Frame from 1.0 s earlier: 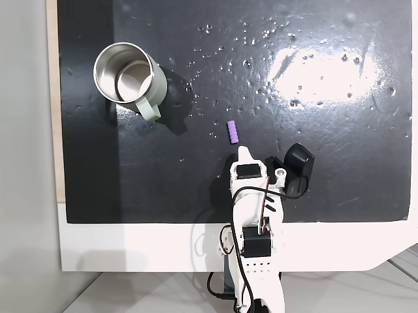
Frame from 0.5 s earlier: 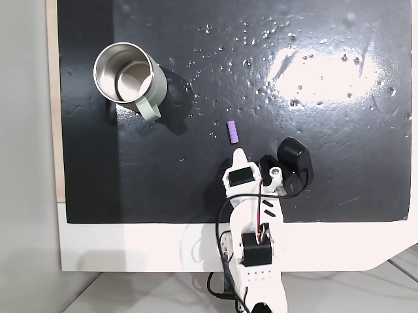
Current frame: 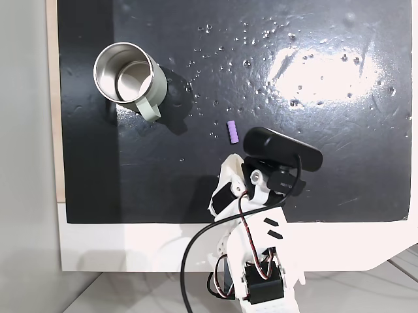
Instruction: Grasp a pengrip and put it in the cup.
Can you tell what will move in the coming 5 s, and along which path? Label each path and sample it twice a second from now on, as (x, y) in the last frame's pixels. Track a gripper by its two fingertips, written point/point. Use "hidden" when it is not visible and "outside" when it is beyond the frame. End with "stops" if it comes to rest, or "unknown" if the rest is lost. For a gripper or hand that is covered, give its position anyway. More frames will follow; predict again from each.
gripper: (236, 153)/(236, 153) (232, 132)/(217, 132) (249, 128)/(233, 134) (252, 121)/(236, 126) (246, 124)/(230, 129) (244, 128)/(227, 132) (241, 127)/(240, 128) (226, 115)/(225, 115) (179, 77)/(178, 77) (124, 71)/(123, 71) (118, 70)/(107, 53)

